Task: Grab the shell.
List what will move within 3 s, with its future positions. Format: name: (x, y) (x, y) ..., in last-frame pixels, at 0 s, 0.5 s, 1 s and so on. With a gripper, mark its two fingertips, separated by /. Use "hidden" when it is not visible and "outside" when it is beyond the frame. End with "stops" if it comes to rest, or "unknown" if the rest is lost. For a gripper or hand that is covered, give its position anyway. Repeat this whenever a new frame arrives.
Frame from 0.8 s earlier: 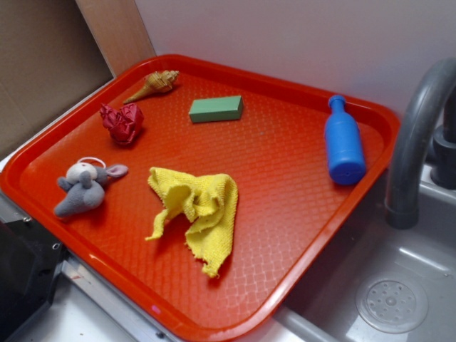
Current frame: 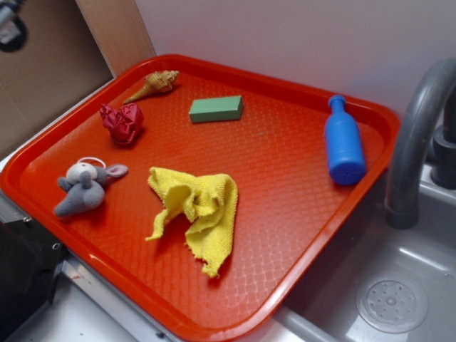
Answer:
tan spiral shell: (155, 84) (155, 84) (155, 84) (155, 84) (155, 84) (151, 80) (130, 52)
black robot gripper: (14, 48)/(0, 4) (72, 62)/(12, 19) (106, 81)/(66, 45) (153, 95)/(121, 64) (177, 99)/(146, 69) (171, 97)/(140, 69) (161, 67)/(128, 38)

